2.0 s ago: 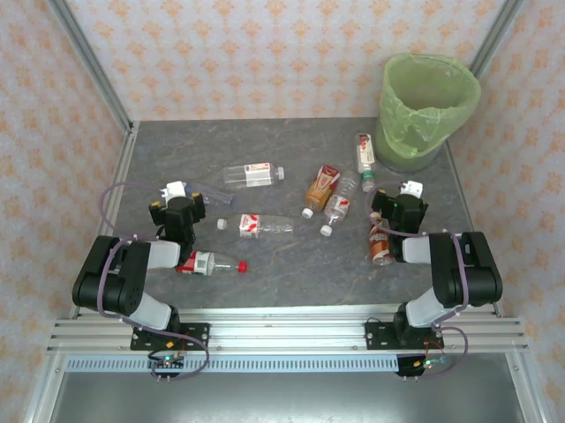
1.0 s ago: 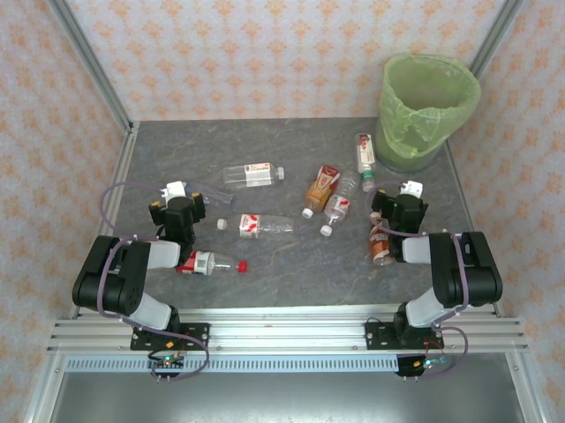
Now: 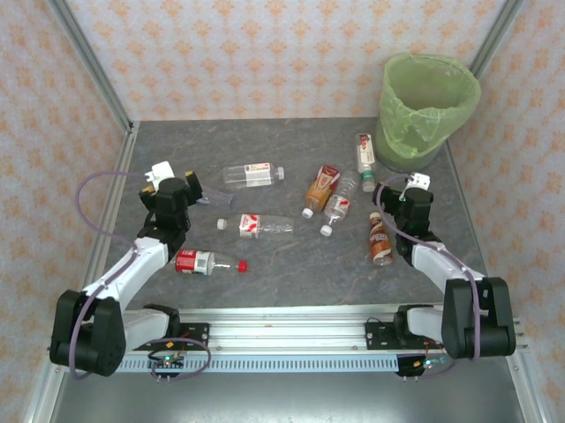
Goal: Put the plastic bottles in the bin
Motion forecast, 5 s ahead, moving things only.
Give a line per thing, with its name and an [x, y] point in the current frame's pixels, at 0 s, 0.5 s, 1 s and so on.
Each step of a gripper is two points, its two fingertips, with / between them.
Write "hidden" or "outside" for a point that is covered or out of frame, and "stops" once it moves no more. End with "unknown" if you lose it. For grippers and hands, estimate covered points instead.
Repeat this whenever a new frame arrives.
clear bottle with red cap and red label: [207, 263] [207, 263] [207, 263] [207, 262] [207, 262] [207, 262] [206, 256] [201, 233] [237, 198] [249, 186] [258, 177]
robot's left gripper: [153, 187]/[186, 175] [156, 221]/[183, 199] [165, 251]/[190, 227] [169, 267]/[183, 237] [179, 273]/[185, 243] [183, 267]/[189, 246] [183, 255]/[191, 237] [177, 221]/[188, 206] [222, 183]/[233, 172] [243, 161]/[253, 150] [247, 160]/[256, 150]
robot's right gripper: [384, 185]/[414, 193] [382, 181]/[407, 194] [383, 178]/[408, 192] [380, 177]/[407, 189] [377, 177]/[403, 189] [370, 181]/[396, 191] [362, 181]/[386, 190] [330, 185]/[351, 192] [293, 194]/[311, 198] [275, 202]/[290, 204] [265, 209]/[271, 209]

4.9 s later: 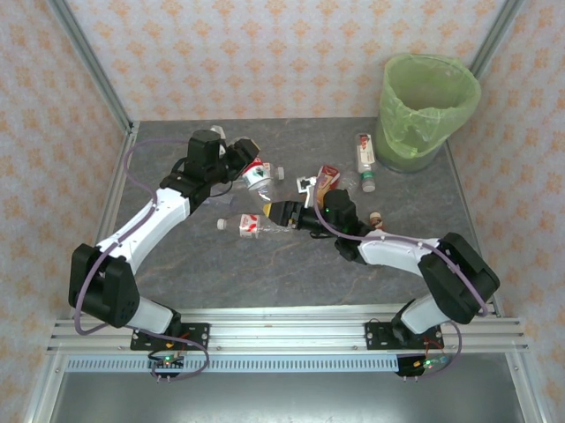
clear bottle with red cap and red label: [258, 177] [259, 176] [275, 174] [315, 156] [337, 107] [407, 56] [430, 48] [429, 62] hidden hidden hidden
robot's left gripper: [246, 160]/[256, 149] [245, 162]/[258, 147] [235, 161]/[256, 143] [208, 175]/[232, 158] [199, 190]/[223, 172] [199, 198]/[224, 180] [201, 198]/[227, 183] [199, 201]/[226, 186] [200, 203]/[227, 189] [201, 203]/[228, 188] [205, 204]/[232, 190]
robot's right gripper: [265, 208]/[275, 208] [267, 209]/[270, 209] [280, 209]/[284, 209] [313, 194]/[319, 194] [328, 152]/[335, 152] [387, 98]/[396, 100] [415, 86]/[423, 88] [417, 90]/[426, 92] [413, 87]/[438, 92] [402, 93]/[434, 99] [392, 114]/[427, 121]

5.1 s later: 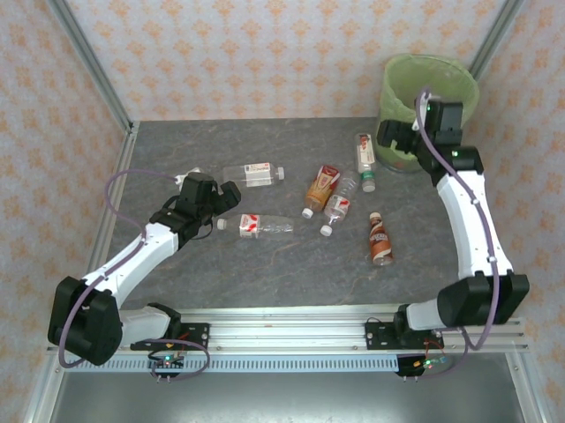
brown coffee bottle with cream cap: [380, 241] [380, 241] [380, 241] [380, 241] [379, 241] [377, 241] [378, 237] [377, 228] [375, 217] [374, 188] [377, 153]
robot's left gripper: [205, 205]/[232, 191] [205, 206]/[231, 190] [208, 201]/[233, 184] [207, 201]/[232, 184] [210, 202]/[234, 185] [209, 204]/[233, 187] [209, 204]/[234, 187] [212, 204]/[236, 188] [214, 205]/[238, 188] [215, 204]/[239, 188] [218, 201]/[242, 185]
robot's right gripper: [386, 129]/[421, 135] [376, 182]/[407, 190] [370, 213]/[400, 225] [364, 240]/[394, 250] [364, 244]/[392, 252] [364, 245]/[388, 253] [367, 244]/[384, 249] [368, 235]/[384, 241] [364, 222]/[378, 229] [360, 194]/[372, 200] [361, 155]/[373, 161]

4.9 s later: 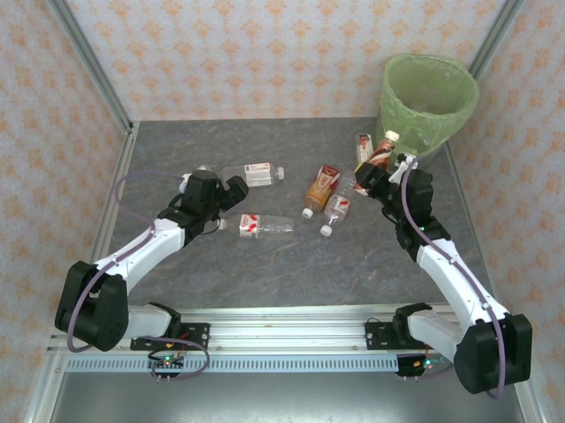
brown coffee bottle with cream cap: [375, 165] [384, 105] [403, 96] [421, 86] [435, 79] hidden hidden hidden hidden hidden hidden
robot's left gripper: [217, 202]/[241, 185] [218, 200]/[242, 184] [216, 199]/[239, 182] [213, 201]/[237, 185] [206, 204]/[230, 187] [204, 206]/[228, 189] [204, 208]/[229, 191] [204, 208]/[229, 191] [204, 209]/[229, 192] [203, 211]/[228, 194] [191, 218]/[216, 197]
robot's right gripper: [361, 166]/[372, 172] [367, 109]/[379, 116] [389, 84]/[404, 91] [422, 69]/[440, 75] [429, 87]/[448, 91] [434, 90]/[452, 92] [433, 95]/[459, 98] [429, 95]/[458, 100] [425, 83]/[461, 92] [419, 86]/[452, 100] [397, 120]/[425, 132]

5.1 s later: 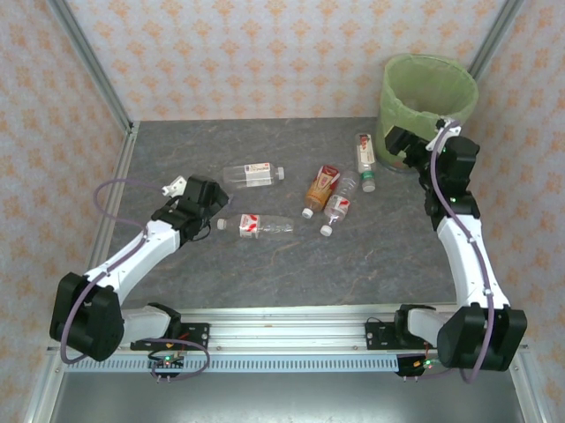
bluish clear bottle with white cap: [207, 195] [207, 195] [207, 195] [207, 195] [207, 195] [208, 196] [206, 192] [216, 183] [245, 178] [268, 174] [278, 168]
robot's left gripper: [191, 216]/[215, 194] [183, 212]/[203, 189] [183, 200]/[201, 176] [187, 202]/[201, 179] [190, 200]/[201, 184] [192, 196]/[202, 184] [190, 193]/[201, 183] [194, 173]/[205, 164] [233, 166]/[245, 158] [262, 163]/[274, 157] [274, 157]/[286, 152]
robot's right gripper: [394, 129]/[420, 140] [373, 143]/[396, 152] [373, 145]/[396, 153] [373, 149]/[397, 157] [372, 151]/[395, 159] [369, 152]/[392, 160] [336, 167]/[359, 168] [313, 175]/[337, 177] [304, 173]/[324, 183] [279, 183]/[295, 190] [267, 188]/[282, 191]

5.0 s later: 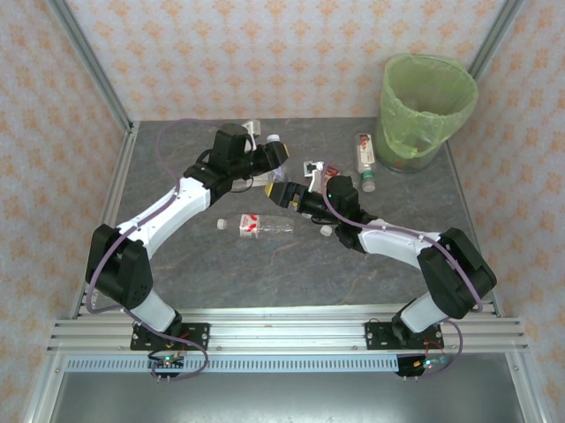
bluish clear bottle with white cap: [278, 168] [282, 169] [284, 171] [293, 173] [300, 171] [315, 153] [334, 132] [363, 105] [404, 73] [437, 58] [442, 64]
robot's left gripper: [274, 157]/[285, 152] [279, 158]/[290, 153] [275, 159]/[293, 153] [264, 158]/[288, 150] [238, 166]/[264, 158] [211, 172]/[241, 161] [205, 179]/[236, 167] [198, 180]/[229, 168] [197, 183]/[228, 170] [198, 187]/[229, 175] [196, 187]/[227, 175]
robot's right gripper: [267, 188]/[282, 191] [269, 187]/[279, 189] [272, 188]/[280, 189] [280, 190]/[290, 191] [288, 193]/[299, 193] [305, 175]/[318, 175] [319, 152]/[333, 151] [347, 127]/[362, 126] [388, 90]/[404, 92] [419, 82]/[436, 84] [428, 84]/[445, 86]

